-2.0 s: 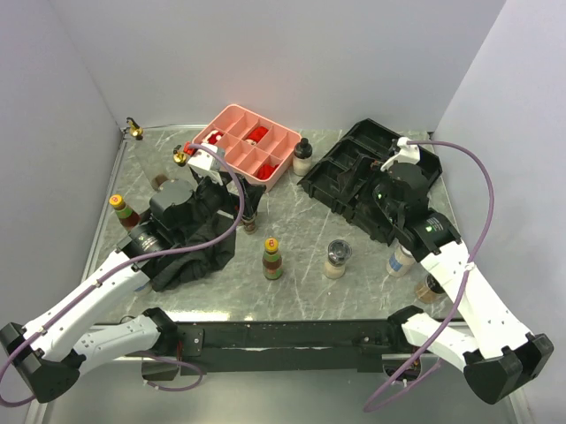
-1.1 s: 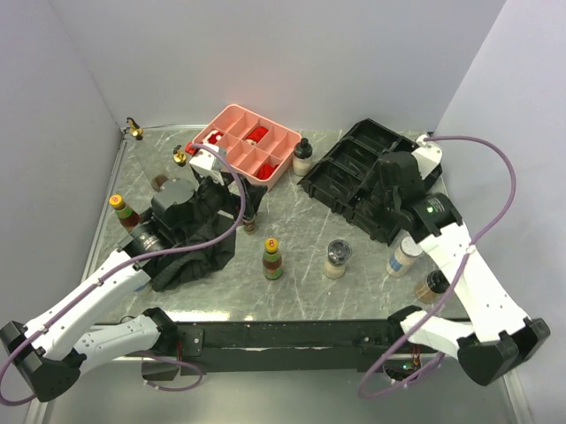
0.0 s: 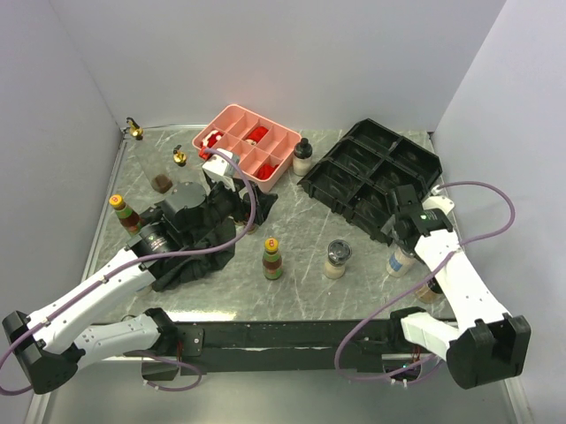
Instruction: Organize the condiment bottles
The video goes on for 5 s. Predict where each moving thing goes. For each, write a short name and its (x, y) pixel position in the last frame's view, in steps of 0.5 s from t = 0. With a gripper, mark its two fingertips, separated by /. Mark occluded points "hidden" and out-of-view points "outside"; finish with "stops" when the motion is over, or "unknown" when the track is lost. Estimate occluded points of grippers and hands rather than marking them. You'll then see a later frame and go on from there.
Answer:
white jar with blue label: (403, 257) (404, 254) (403, 190) hidden (410, 141) (408, 145) stops
robot's left gripper: (247, 182)/(276, 194) (246, 181)/(275, 193) (243, 181)/(273, 192) (242, 180)/(272, 192) (241, 179)/(271, 191) (241, 180)/(271, 191) (240, 179)/(271, 191) (235, 177)/(267, 188) (235, 177)/(266, 188) (239, 179)/(270, 191) (242, 181)/(273, 193)
robot's right gripper: (398, 236)/(423, 255) (404, 238)/(421, 251) (408, 182)/(427, 195) (402, 120)/(421, 128) (406, 127)/(424, 133) (403, 134)/(420, 141) (406, 127)/(430, 139) (406, 144)/(429, 163) (431, 218)/(443, 246) (442, 238)/(446, 271) (447, 265)/(451, 297)

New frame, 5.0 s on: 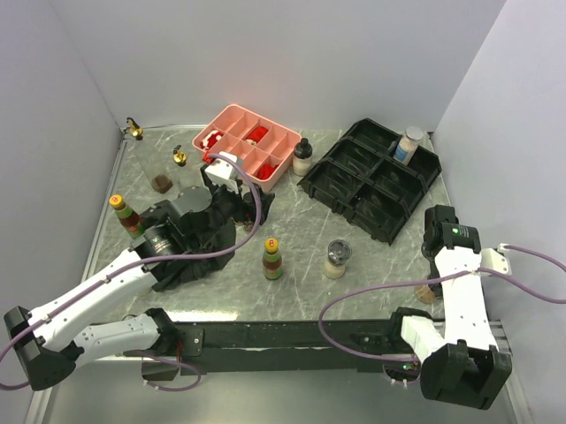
brown spice bottle with black cap: (432, 286) (432, 286) (430, 281) (434, 246) (411, 183) (392, 135) (378, 123) (369, 129) stops
robot's right gripper: (447, 265)/(451, 297) (442, 268)/(447, 297) (444, 270)/(447, 290) (452, 236)/(460, 257) (414, 164)/(430, 178) (390, 115)/(409, 120) (376, 108)/(394, 109) (366, 120)/(383, 121) (362, 119)/(379, 121) (360, 125)/(377, 126) (360, 118)/(380, 120)

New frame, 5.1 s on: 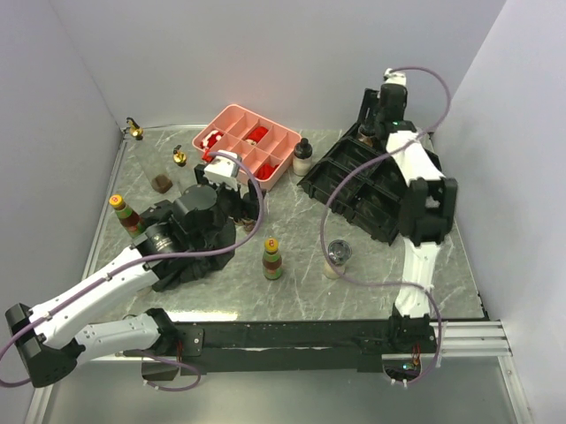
glass shaker jar with silver lid: (337, 259) (337, 259) (337, 259) (337, 259) (337, 259) (336, 255) (343, 223) (368, 188) (399, 170) (394, 168) (390, 172)
robot's right gripper: (363, 113)/(383, 117) (337, 149)/(357, 153) (318, 220)/(341, 219) (320, 238)/(349, 235) (324, 252)/(349, 248) (326, 252)/(347, 249) (322, 212)/(344, 210) (373, 162)/(395, 168) (393, 155)/(412, 163) (387, 154)/(406, 162) (381, 155)/(405, 166)

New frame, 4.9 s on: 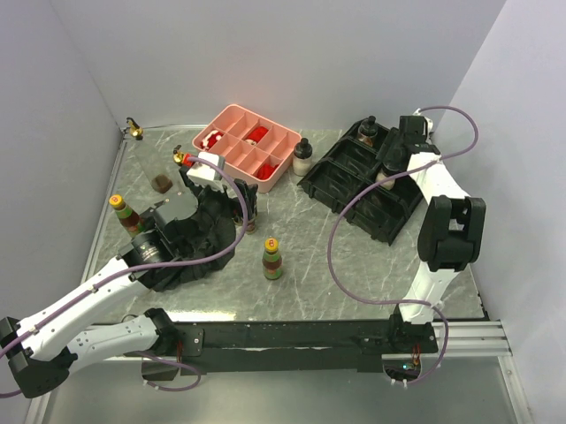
sauce bottle with yellow cap: (272, 260) (272, 260) (272, 260) (272, 260) (272, 260) (272, 260) (277, 257) (306, 237) (348, 210) (377, 190) (373, 193)
robot's right gripper: (383, 158)/(402, 167) (381, 157)/(406, 169) (335, 183)/(362, 187) (285, 230)/(302, 217) (263, 255)/(278, 237) (262, 255)/(274, 240) (265, 249)/(273, 240) (291, 234)/(302, 227) (356, 185)/(369, 185) (382, 169)/(395, 171) (375, 175)/(387, 177)

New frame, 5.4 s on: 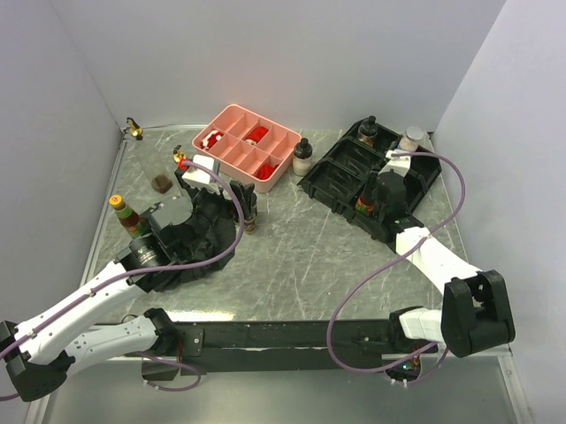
robot's left gripper: (218, 175)/(252, 183) (218, 175)/(252, 183) (218, 175)/(252, 183) (226, 180)/(260, 185) (198, 178)/(234, 180) (168, 192)/(203, 192) (168, 192)/(203, 192) (165, 192)/(200, 191) stops
robot's right gripper: (371, 180)/(382, 182) (366, 165)/(395, 173) (343, 181)/(370, 183) (298, 192)/(321, 192) (258, 198)/(278, 196) (236, 207)/(256, 203) (243, 213)/(261, 208) (244, 215)/(256, 211) (257, 214)/(270, 210) (313, 163)/(327, 163) (355, 129)/(369, 132)

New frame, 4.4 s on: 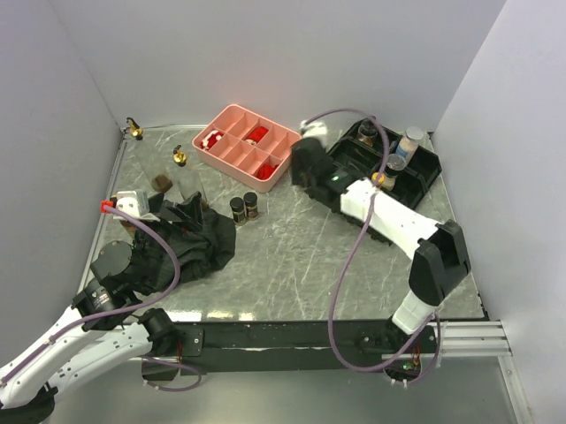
small dark spice jar: hidden hidden (359, 148) (359, 156) (358, 160) (354, 159) (345, 155) stops
robot's left gripper: (163, 192)/(198, 191) (163, 192)/(198, 191) (163, 192)/(198, 191) (163, 192)/(198, 191) (162, 192)/(197, 191) (161, 192)/(196, 191) (161, 192)/(196, 191) (161, 192)/(196, 191) (158, 192)/(194, 190) (149, 193)/(184, 189) (143, 193)/(178, 188)
robot's right gripper: (297, 172)/(311, 171) (351, 130)/(365, 132) (357, 139)/(370, 141) (357, 152)/(369, 154) (358, 157)/(372, 160) (358, 155)/(376, 159) (352, 136)/(370, 139) (337, 141)/(353, 143) (333, 139)/(350, 142) (332, 145)/(350, 148) (332, 150)/(344, 153)

